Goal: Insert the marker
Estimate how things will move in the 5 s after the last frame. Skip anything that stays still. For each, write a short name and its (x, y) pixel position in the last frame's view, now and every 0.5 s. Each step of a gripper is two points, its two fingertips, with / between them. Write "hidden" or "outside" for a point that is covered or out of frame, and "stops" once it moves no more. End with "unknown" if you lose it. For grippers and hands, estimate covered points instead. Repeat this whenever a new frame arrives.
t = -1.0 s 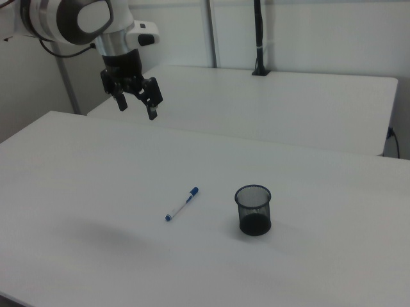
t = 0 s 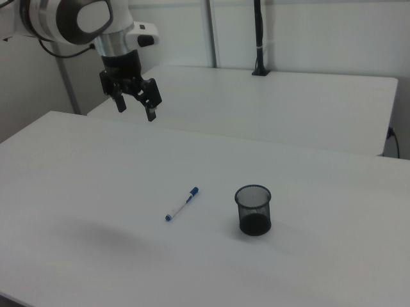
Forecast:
white marker with blue cap: (182, 204) (182, 204) (182, 204) (182, 204) (182, 204) (182, 203) (201, 179) (220, 154) (246, 154) (262, 171) (260, 187)
gripper: (152, 119)/(125, 111) (159, 124)/(129, 120) (183, 157)/(153, 156) (193, 176)/(168, 172) (197, 191)/(177, 187) (196, 200)/(184, 197) (196, 191)/(192, 191) (222, 142)/(218, 141) (255, 144)/(250, 143) (272, 163)/(267, 162) (272, 170)/(263, 168)

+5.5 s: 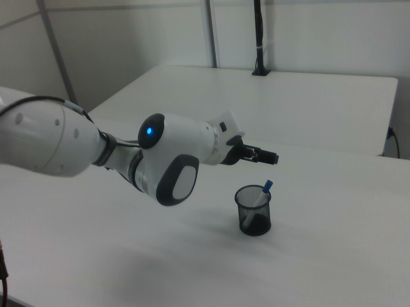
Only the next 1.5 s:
gripper: (276, 159)/(249, 153) (254, 148)/(226, 143) (197, 134)/(169, 127) (152, 128)/(127, 120)

